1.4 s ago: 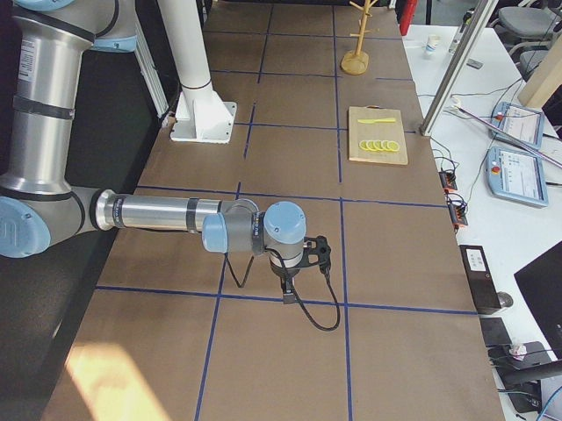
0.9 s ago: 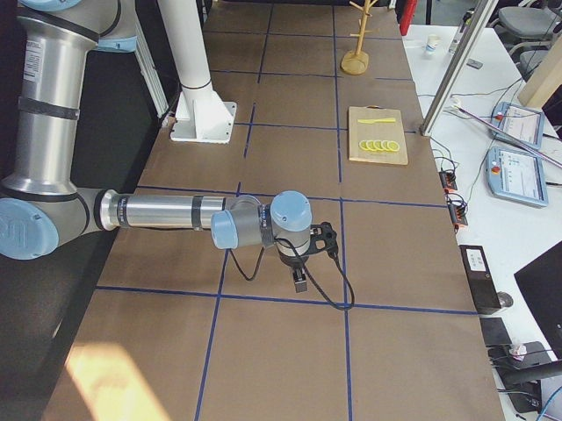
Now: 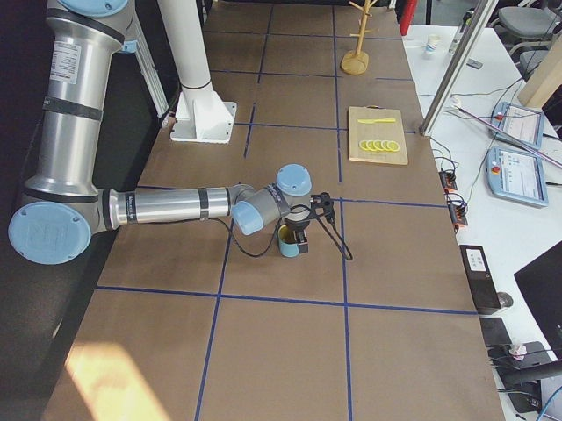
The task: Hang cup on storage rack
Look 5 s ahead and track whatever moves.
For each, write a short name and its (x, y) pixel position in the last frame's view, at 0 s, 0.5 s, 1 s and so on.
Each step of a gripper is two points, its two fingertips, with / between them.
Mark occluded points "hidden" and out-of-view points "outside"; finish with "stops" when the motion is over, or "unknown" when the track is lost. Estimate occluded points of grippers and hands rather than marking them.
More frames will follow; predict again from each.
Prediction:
blue cup with yellow interior: (288, 241) (288, 241) (289, 241) (289, 241) (298, 219) (299, 182) (297, 139) (295, 117) stops
robot's right gripper: (296, 225)/(302, 250) (291, 232)/(297, 256) (288, 240)/(293, 261) (291, 249)/(292, 250) (300, 230)/(301, 231) (304, 182)/(304, 183) (300, 135)/(300, 136) (291, 121)/(291, 122) (291, 122)/(291, 123) (294, 112)/(291, 121) (300, 102)/(297, 117)

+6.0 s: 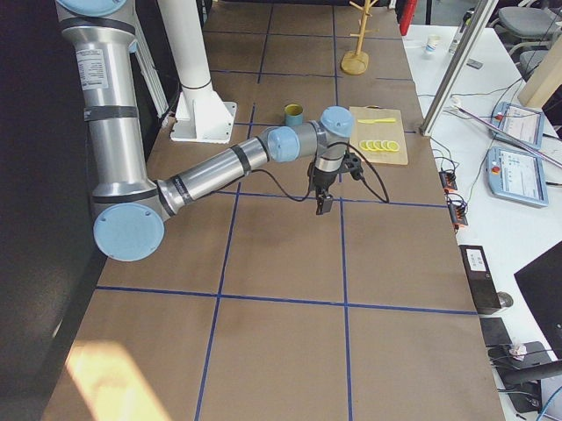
blue cup with yellow interior: (293, 118) (293, 118) (293, 118) (293, 118) (293, 118) (293, 118) (293, 118) (293, 118) (293, 120) (295, 118) (304, 105)
robot's left gripper: outside outside outside (325, 19)/(314, 23) (319, 47)/(305, 51) (305, 82)/(290, 87) (292, 108)/(276, 113) (290, 114)/(274, 119) (290, 116)/(278, 120) (287, 118)/(283, 119) (292, 110)/(289, 110)
robot's right gripper: (311, 191)/(319, 213) (279, 243)/(284, 271) (266, 259)/(268, 289) (270, 258)/(272, 288) (271, 258)/(274, 287) stops

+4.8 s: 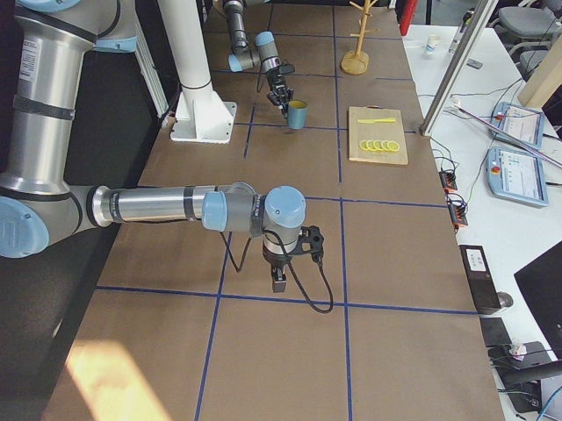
blue cup with yellow interior: (297, 114) (319, 88) (342, 62) (364, 36) (370, 25) (373, 16) (371, 15) (369, 15) (368, 17) stops
robot's left gripper: (289, 114)/(285, 115) (303, 98)/(301, 97) (325, 68)/(326, 65) (357, 33)/(359, 28) (368, 15)/(370, 10) (366, 11)/(368, 6) (364, 12)/(366, 7) (363, 12)/(364, 7) (360, 13)/(361, 9) (359, 15)/(360, 10) (353, 21)/(359, 3)

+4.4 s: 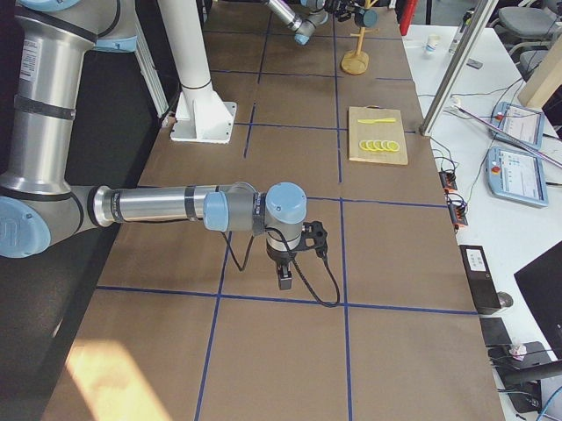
robot's left gripper: (359, 15)/(361, 10) (355, 20)/(360, 5) (346, 17)/outside (331, 15)/outside (320, 20)/(320, 4) (325, 15)/(319, 10) (335, 3)/(326, 9) outside/(329, 6) outside outside outside

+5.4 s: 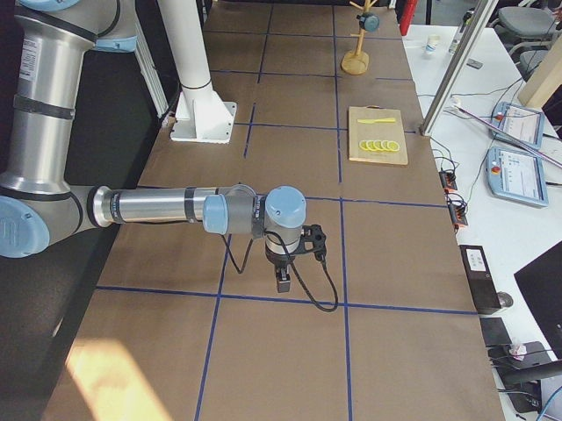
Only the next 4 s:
robot's left gripper: outside outside outside/(303, 2) outside/(301, 3) outside/(295, 4) stops

